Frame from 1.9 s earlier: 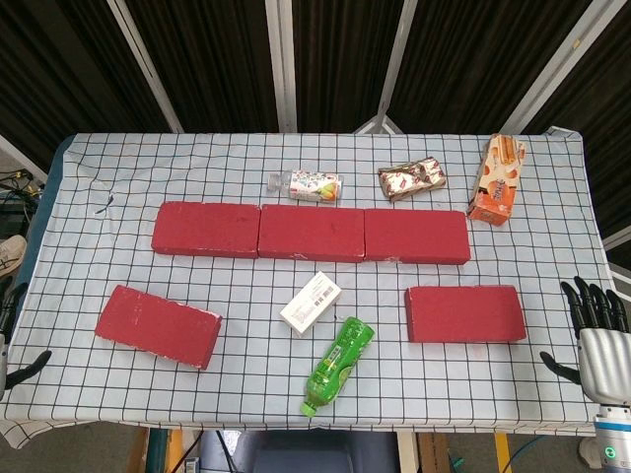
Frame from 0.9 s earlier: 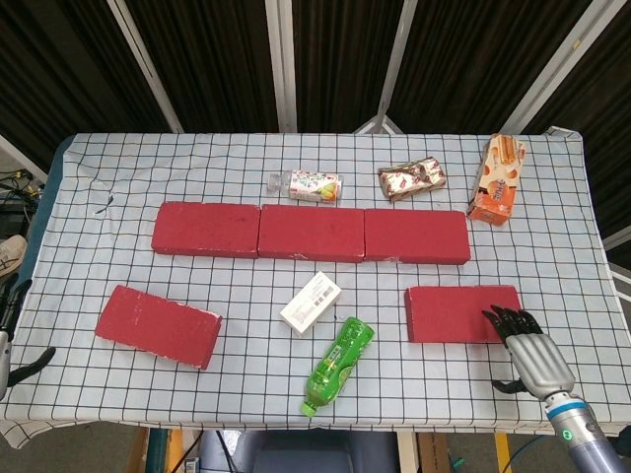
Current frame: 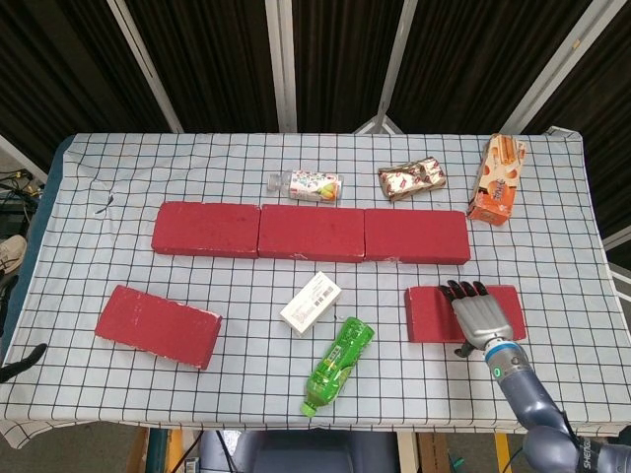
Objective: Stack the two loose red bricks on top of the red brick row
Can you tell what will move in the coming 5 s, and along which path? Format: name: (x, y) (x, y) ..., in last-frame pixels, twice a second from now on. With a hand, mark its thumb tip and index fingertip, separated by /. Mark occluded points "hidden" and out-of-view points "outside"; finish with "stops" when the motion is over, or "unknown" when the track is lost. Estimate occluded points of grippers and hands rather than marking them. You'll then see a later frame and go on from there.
red brick: (465, 313) (465, 313) (466, 313) (465, 313) (459, 307) (455, 275) (422, 237) (380, 225) (365, 225) (364, 226) (361, 229)
left hand: (44, 346)/(17, 277) (41, 344)/(13, 276) (45, 345)/(17, 276) (46, 345)/(19, 277) (45, 345)/(17, 276) (45, 342)/(12, 274) (44, 337)/(8, 269) (41, 334)/(9, 266) (39, 332)/(8, 265) (35, 333)/(4, 265) (35, 333)/(3, 265)
right hand: (456, 351)/(439, 287) (454, 345)/(440, 282) (463, 343)/(448, 279) (465, 343)/(448, 280) (459, 335)/(442, 275) (452, 305)/(437, 243) (416, 264)/(406, 201) (370, 250)/(367, 189) (354, 251)/(351, 192) (354, 251)/(350, 192) (350, 254)/(347, 195)

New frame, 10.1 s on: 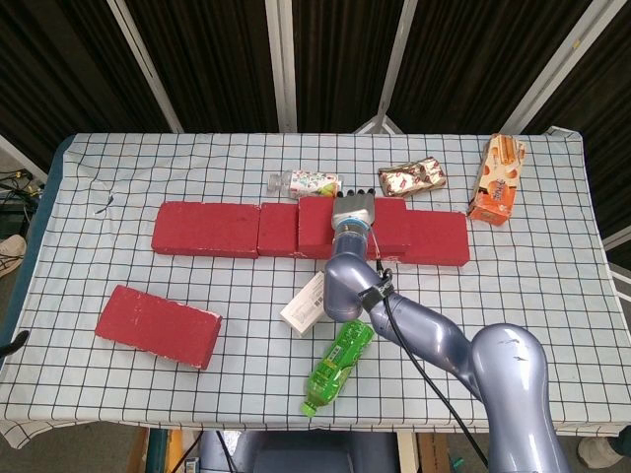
left hand: (27, 332)/(0, 265) (27, 332)/(0, 265) (26, 332)/(0, 265) (30, 331)/(0, 264) (56, 329)/(33, 262) (103, 337)/(96, 270) (138, 352)/(159, 286) (138, 351)/(176, 291) (144, 347)/(181, 289) (137, 351)/(174, 294) (132, 350)/(169, 294)
right hand: (339, 254)/(339, 193) (338, 252)/(339, 191) (340, 250)/(341, 187) (370, 228)/(369, 164) (461, 263)/(475, 197) (539, 327)/(568, 262) (555, 358)/(589, 291) (553, 365)/(586, 299) (554, 364)/(589, 298) (556, 363)/(593, 298) (557, 363)/(595, 300)

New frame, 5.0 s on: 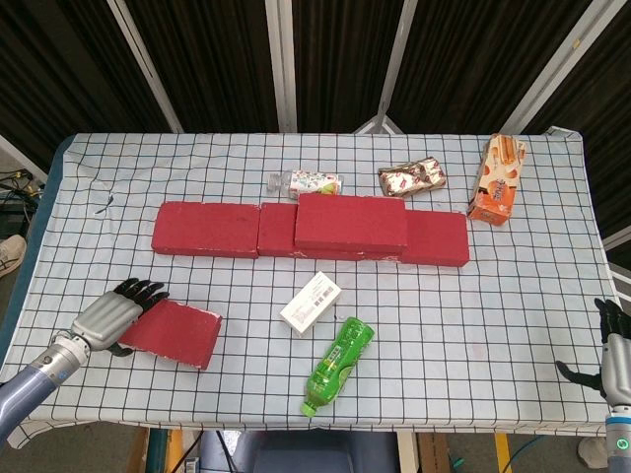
red brick: (159, 326) (160, 325) (162, 323) (162, 322) (171, 299) (182, 231) (207, 215) (215, 213) (220, 211) (230, 215) (237, 217)
left hand: (132, 350)/(169, 294) (136, 349)/(172, 293) (138, 347)/(175, 292) (140, 347)/(175, 292) (147, 324)/(177, 267) (159, 258)/(184, 197) (187, 238)/(210, 183) (199, 236)/(220, 182) (206, 233)/(226, 181) (217, 236)/(237, 185) (223, 238)/(244, 187)
right hand: (557, 363)/(595, 300) (557, 364)/(595, 301) (554, 364)/(591, 300) (558, 363)/(596, 300) (560, 363)/(599, 301) (550, 355)/(583, 288) (552, 355)/(582, 286) (556, 352)/(590, 284) (558, 350)/(592, 283) (561, 350)/(596, 283) (563, 350)/(600, 283)

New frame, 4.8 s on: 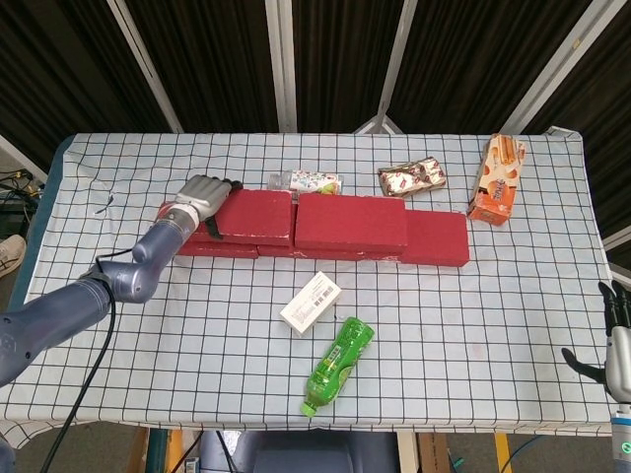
left hand: (222, 237)/(243, 186) (226, 239)/(246, 188) (228, 240)/(248, 189) (226, 239)/(246, 188) (228, 240)/(247, 189) (227, 241)/(247, 189) (227, 241)/(247, 189) (228, 242)/(247, 188) (228, 242)/(246, 186) (228, 242)/(247, 186) (212, 246)/(234, 182)
right hand: (563, 350)/(599, 283) (564, 350)/(601, 284) (564, 351)/(601, 285) (564, 351)/(600, 285) (563, 351)/(599, 285) (564, 351)/(601, 285) (564, 352)/(601, 286) (564, 353)/(601, 287) (564, 354)/(602, 288) (566, 354)/(603, 288) (553, 354)/(583, 286)

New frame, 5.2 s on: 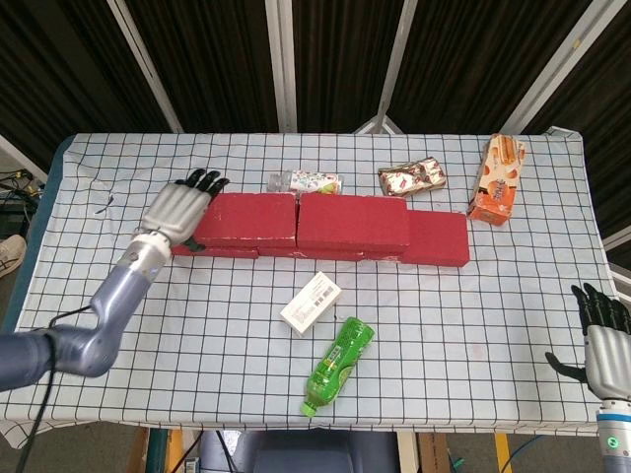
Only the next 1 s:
left hand: (204, 247)/(228, 180) (117, 317)/(116, 247) (103, 330)/(96, 261)

